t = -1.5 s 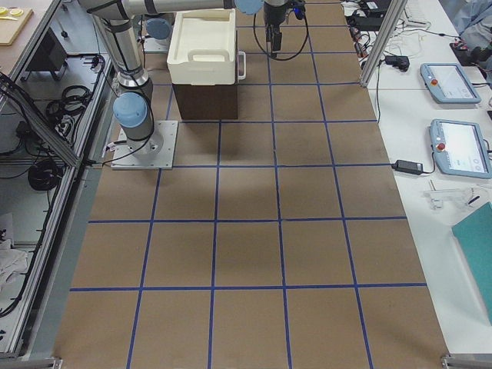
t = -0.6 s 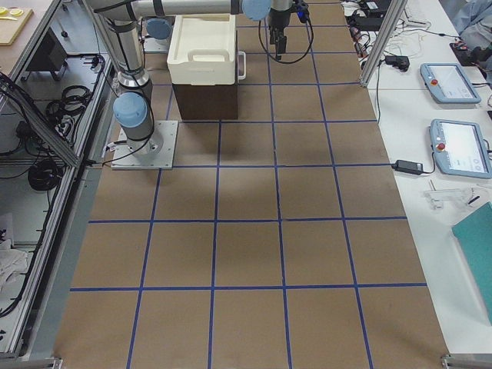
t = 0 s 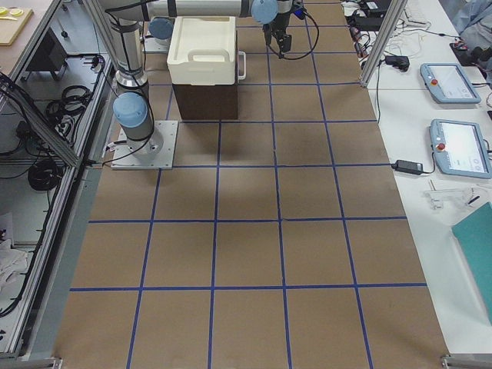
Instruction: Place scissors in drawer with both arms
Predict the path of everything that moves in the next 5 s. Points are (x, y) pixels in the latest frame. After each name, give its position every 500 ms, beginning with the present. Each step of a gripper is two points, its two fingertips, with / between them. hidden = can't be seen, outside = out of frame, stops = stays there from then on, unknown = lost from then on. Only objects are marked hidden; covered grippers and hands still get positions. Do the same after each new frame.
robot's left gripper: outside outside outside outside outside outside (290, 4)/(276, 3) (291, 9)/(277, 9) (291, 11)/(277, 10) stops
robot's right gripper: (269, 45)/(280, 58) (262, 49)/(277, 59) (255, 60)/(274, 67) (252, 61)/(271, 66) (250, 60)/(269, 64) (245, 61)/(263, 66) (243, 63)/(261, 68) (241, 65)/(259, 70) (241, 67)/(259, 72) (242, 68)/(260, 73) (246, 68)/(264, 72)

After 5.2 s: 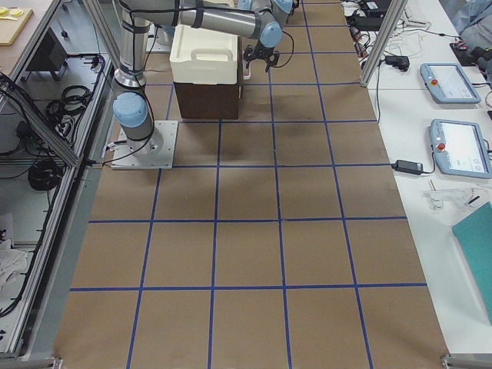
wooden drawer with white handle: (224, 67) (227, 66) (232, 67) (239, 68) (240, 68) (242, 68) (246, 68) (250, 69) (255, 70) stops
robot's left gripper: (291, 15)/(278, 14) (290, 15)/(281, 14) (291, 12)/(286, 11) (286, 3)/(282, 2) outside stops
robot's right gripper: (248, 69)/(266, 72) (253, 68)/(270, 70) (256, 68)/(274, 70) (262, 67)/(280, 68) (265, 68)/(283, 69) (265, 70)/(283, 71) (267, 71)/(285, 72) (273, 71)/(291, 71) (279, 72)/(297, 72) stops

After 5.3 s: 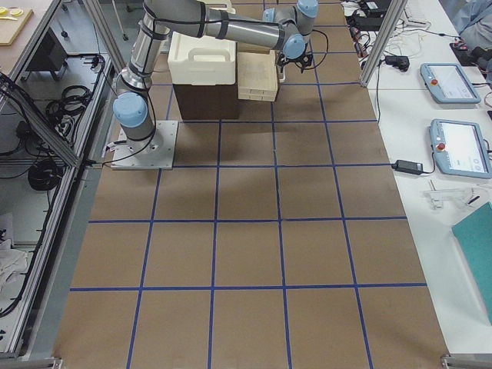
robot's left gripper: outside outside outside (283, 3)/(278, 2) (284, 14)/(278, 13) (278, 28)/(272, 27) (270, 41)/(263, 40) (263, 51)/(256, 50) (257, 57)/(251, 56) (258, 59)/(250, 57) (265, 49)/(249, 49)
robot's right gripper: (282, 72)/(300, 72) (282, 69)/(300, 70) (280, 59)/(300, 60) (279, 48)/(299, 53) (278, 41)/(296, 51) (272, 36)/(285, 50) (267, 35)/(275, 49) (261, 33)/(267, 48) stops

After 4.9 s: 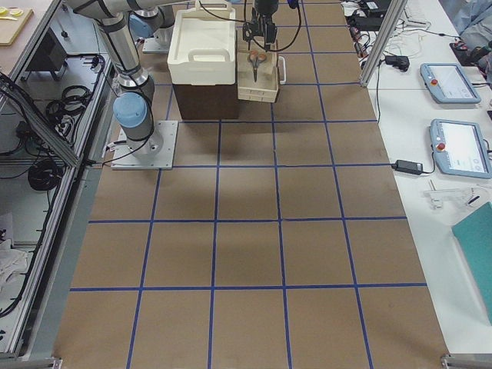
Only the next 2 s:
robot's left gripper: (264, 52)/(249, 50) (272, 30)/(257, 34) outside/(270, 6) outside outside

